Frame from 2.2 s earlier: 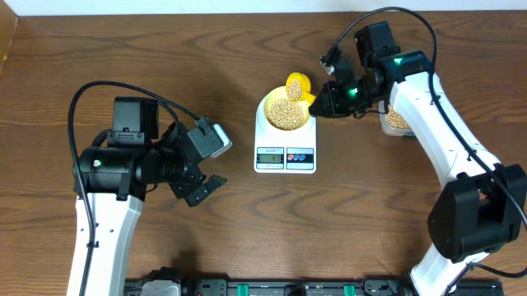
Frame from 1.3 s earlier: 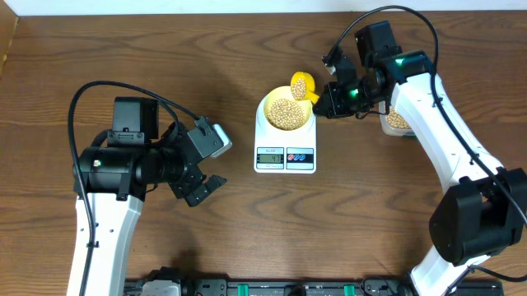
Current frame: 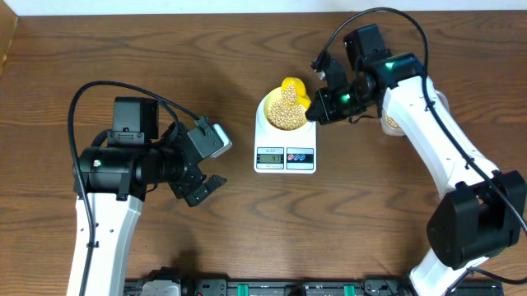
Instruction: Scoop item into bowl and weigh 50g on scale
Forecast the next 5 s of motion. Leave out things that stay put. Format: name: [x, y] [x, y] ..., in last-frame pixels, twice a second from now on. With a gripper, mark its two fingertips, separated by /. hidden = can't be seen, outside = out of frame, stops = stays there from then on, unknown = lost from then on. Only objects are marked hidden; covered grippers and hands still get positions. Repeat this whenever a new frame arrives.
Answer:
yellow measuring scoop: [301, 98] [300, 95] [301, 97] [302, 99] [302, 102] [300, 102] [296, 94] [292, 91] [297, 76] [311, 41] [347, 40]
robot's right gripper: [308, 114]/[308, 114] [307, 111]/[307, 111] [308, 113]/[308, 113] [310, 117]/[310, 117] [308, 118]/[308, 118] [308, 119]/[308, 119] [306, 111]/[306, 111] [300, 110]/[300, 110] [295, 99]/[295, 99] [302, 59]/[302, 59] [351, 64]/[351, 64]

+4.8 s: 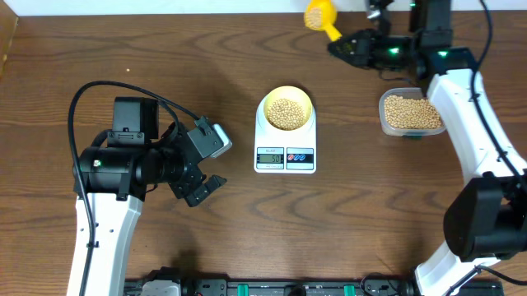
yellow measuring scoop: [328, 24] [377, 63] [420, 100] [432, 110] [431, 101] hidden hidden [406, 183] [407, 185] stops
robot's right gripper: [333, 49]/[333, 49] [378, 86]/[378, 86] [429, 123]/[429, 123] [436, 129]/[436, 129] [437, 122]/[437, 122] [460, 115]/[460, 115] [427, 174]/[427, 174] [401, 202]/[401, 202] [394, 191]/[416, 211] [439, 150]/[476, 173] [439, 108]/[490, 115]

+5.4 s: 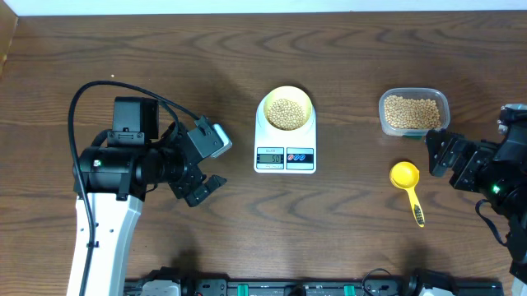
robot's left gripper: [200, 142]/[222, 181] [200, 142]/[222, 181] [200, 142]/[222, 181] [200, 142]/[222, 181] [200, 142]/[222, 181] [200, 142]/[222, 181] [200, 142]/[222, 181] [200, 142]/[222, 181] [200, 142]/[222, 181] [200, 143]/[222, 182] [197, 164]/[221, 202]
robot's right gripper: [429, 134]/[477, 144] [425, 146]/[474, 153] [427, 184]/[483, 186] [415, 184]/[468, 181] [393, 170]/[441, 163] [384, 168]/[431, 159] stops

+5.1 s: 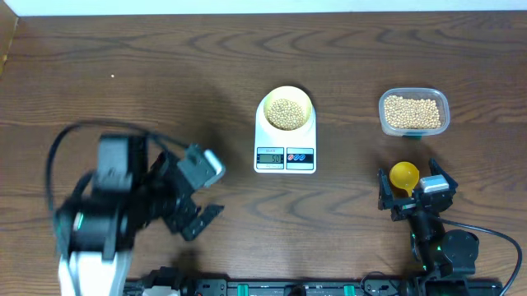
robot's left gripper: [193, 169]/[220, 208] [165, 183]/[212, 209] [152, 175]/[201, 187] [152, 168]/[197, 172] [157, 166]/[200, 168] [152, 167]/[195, 166] stops

